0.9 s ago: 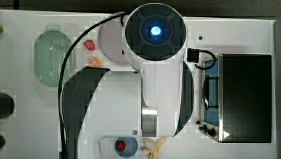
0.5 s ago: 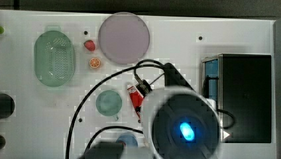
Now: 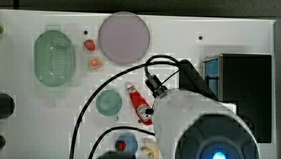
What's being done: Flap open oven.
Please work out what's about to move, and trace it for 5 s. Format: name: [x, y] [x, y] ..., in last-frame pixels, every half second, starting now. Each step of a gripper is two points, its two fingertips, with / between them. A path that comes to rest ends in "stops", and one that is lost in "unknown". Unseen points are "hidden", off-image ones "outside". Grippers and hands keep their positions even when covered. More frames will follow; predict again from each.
blue oven door with black handle: [211, 93] [211, 93] [211, 93] [211, 93] [211, 93] [211, 93] [210, 93] [204, 92] [199, 92] [190, 91] [186, 91]
gripper: [173, 111]/[156, 88] [167, 105]/[161, 97] [189, 103]/[181, 97] [219, 98]/[210, 96] [225, 99]/[217, 97] [221, 97]/[213, 96] [220, 96]/[213, 95] [211, 94]/[204, 94] [199, 92]/[192, 92] [178, 92]/[173, 92] [171, 94]/[166, 94]

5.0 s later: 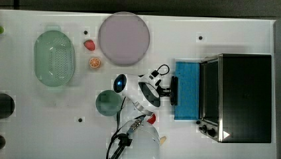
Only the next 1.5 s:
gripper: [171, 94]/[166, 95] [167, 90]/[161, 88] [157, 77]/[150, 71] [163, 85]/[157, 77]

